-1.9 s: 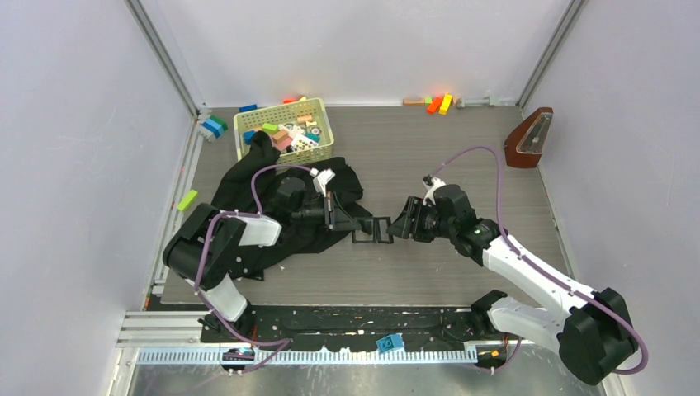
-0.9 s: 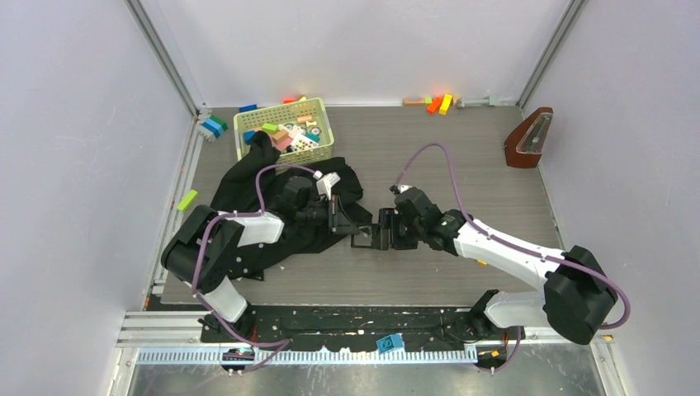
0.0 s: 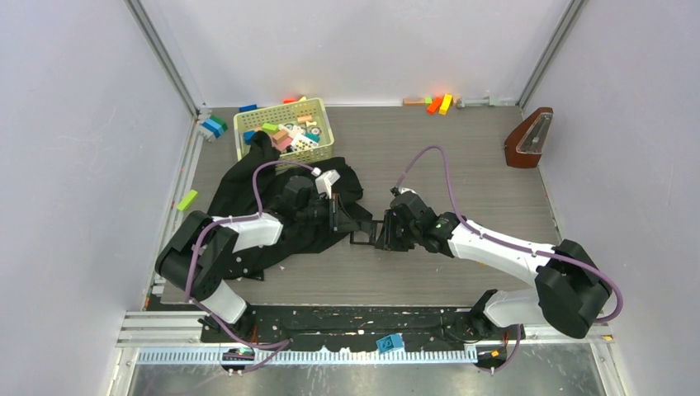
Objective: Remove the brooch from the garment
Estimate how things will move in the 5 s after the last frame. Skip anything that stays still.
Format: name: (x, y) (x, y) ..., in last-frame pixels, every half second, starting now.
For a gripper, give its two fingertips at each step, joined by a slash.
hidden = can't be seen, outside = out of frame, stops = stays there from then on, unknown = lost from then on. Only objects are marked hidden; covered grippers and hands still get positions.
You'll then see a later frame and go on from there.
black square display box: (368, 233) (370, 237) (375, 233) (376, 236) (379, 236) (385, 237) (391, 245) stops
robot's left gripper: (358, 228)/(359, 228) (359, 233)/(359, 233) (365, 230)/(366, 230) (366, 232)/(366, 232) (364, 233)/(368, 232) (347, 219)/(358, 222) (324, 218)/(340, 225) (320, 214)/(338, 223) (326, 216)/(337, 222) (329, 215)/(335, 218) (322, 214)/(338, 221)
robot's right gripper: (376, 246)/(381, 247) (367, 237)/(392, 238) (387, 230)/(404, 234) (388, 238)/(396, 240) (388, 239)/(390, 240) (398, 238)/(401, 239) (404, 244)/(407, 245) stops

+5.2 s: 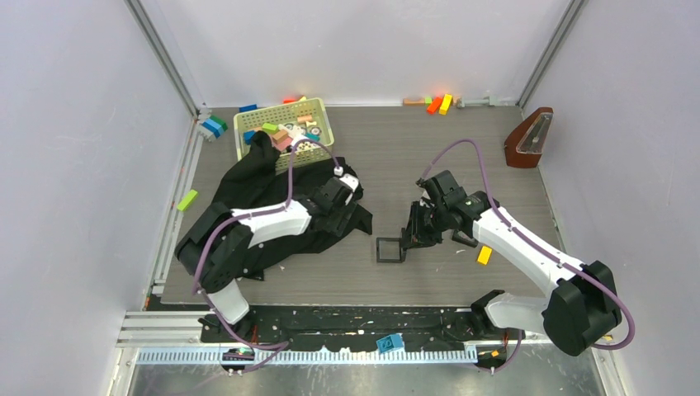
orange-red leaf brooch: hidden hidden hidden hidden (367, 228) (380, 240) (387, 247) stops
robot's left gripper: (323, 217)/(339, 225) (332, 211)/(344, 218) (330, 212)/(338, 216) (335, 216)/(343, 220) (361, 229)/(367, 234) (376, 236)/(382, 243) (384, 245)/(388, 253) (383, 244)/(388, 251) (380, 240)/(391, 255) (368, 237)/(373, 242) (367, 246)/(367, 246)

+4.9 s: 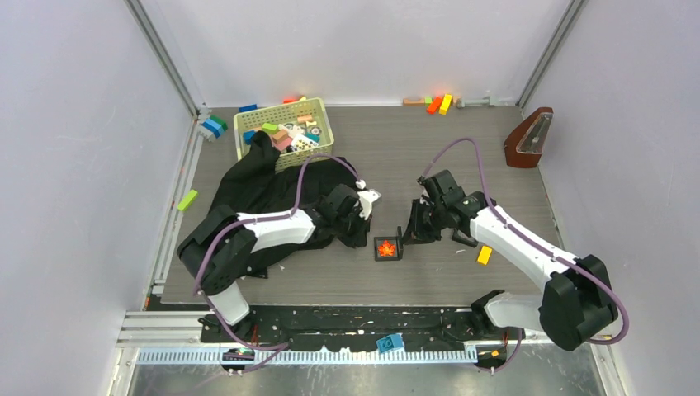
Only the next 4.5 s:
black square display box: (388, 247) (391, 247) (396, 245) (395, 245) (409, 237) (429, 226) (444, 218) stops
orange-red leaf brooch: (386, 248) (389, 248) (395, 246) hidden hidden hidden (443, 219) stops
robot's left gripper: (366, 243)/(366, 243) (375, 248)/(375, 248) (369, 248)/(369, 248) (335, 221)/(335, 221) (330, 219)/(330, 219) (315, 211)/(333, 216) (252, 195)/(283, 192) (240, 197)/(268, 194) (245, 197)/(273, 198) (243, 190)/(272, 190)
robot's right gripper: (403, 242)/(404, 242) (394, 242)/(395, 242) (387, 253)/(390, 253) (374, 262)/(382, 261) (384, 250)/(393, 250) (402, 208)/(415, 210) (442, 169)/(471, 180) (464, 189)/(492, 197) (459, 195)/(486, 202) (457, 193)/(486, 200)

